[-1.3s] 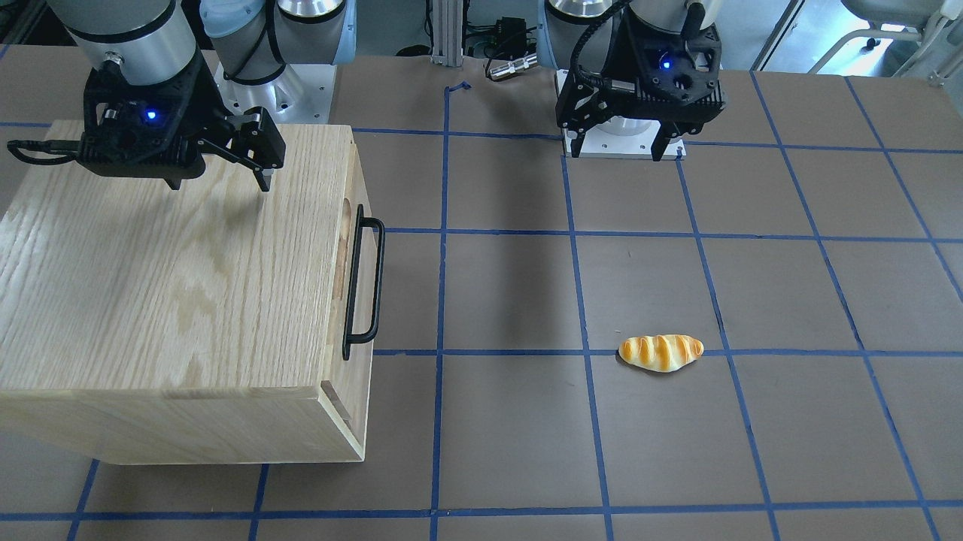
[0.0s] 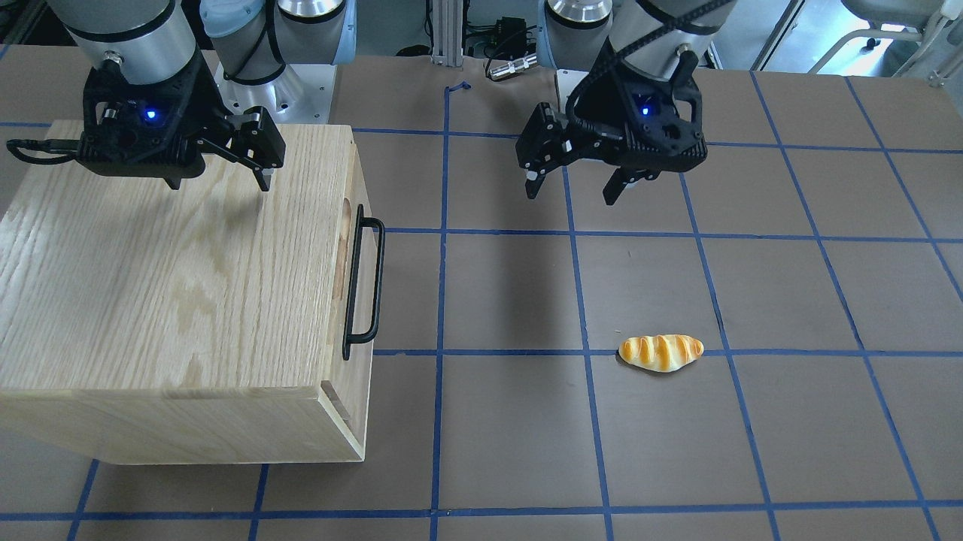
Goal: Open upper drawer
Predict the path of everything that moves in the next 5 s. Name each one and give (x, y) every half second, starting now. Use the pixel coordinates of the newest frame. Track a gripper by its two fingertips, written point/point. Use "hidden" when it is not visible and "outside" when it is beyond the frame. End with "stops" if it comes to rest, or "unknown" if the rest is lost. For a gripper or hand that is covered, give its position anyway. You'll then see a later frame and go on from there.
robot's left gripper: (605, 197)/(534, 192) (544, 233)/(476, 232) (491, 253)/(423, 252) (454, 266)/(385, 264) (447, 275)/(379, 274) (445, 276)/(377, 274) (441, 280)/(374, 279) (441, 284)/(374, 283) (443, 285)/(377, 283) (450, 287)/(384, 284) (467, 286)/(401, 282)

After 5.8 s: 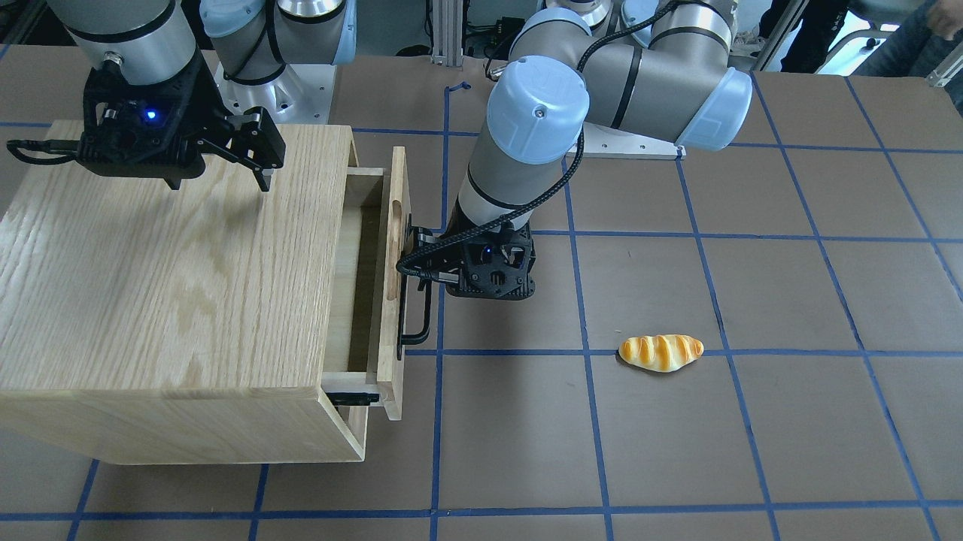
wooden upper drawer with black handle: (375, 283) (379, 283) (383, 283) (387, 283) (393, 283) (398, 283) (405, 283) (411, 283) stops
robot's left gripper: (489, 291)/(424, 288) (499, 285)/(435, 282) (505, 273)/(441, 268) (516, 269)/(451, 264) (525, 271)/(461, 265) (546, 271)/(482, 266) (562, 269)/(497, 264) (568, 268)/(503, 263) (579, 248)/(512, 243) (612, 192)/(543, 187) (693, 151)/(621, 149)

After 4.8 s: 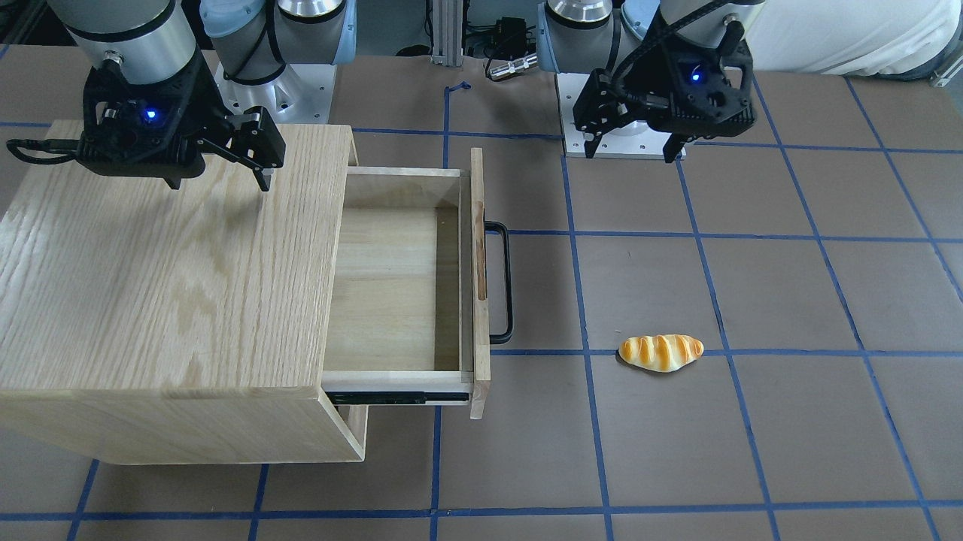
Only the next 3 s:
robot's left gripper: (669, 156)/(597, 153) (731, 176)/(658, 175) (737, 191)/(662, 191) stops

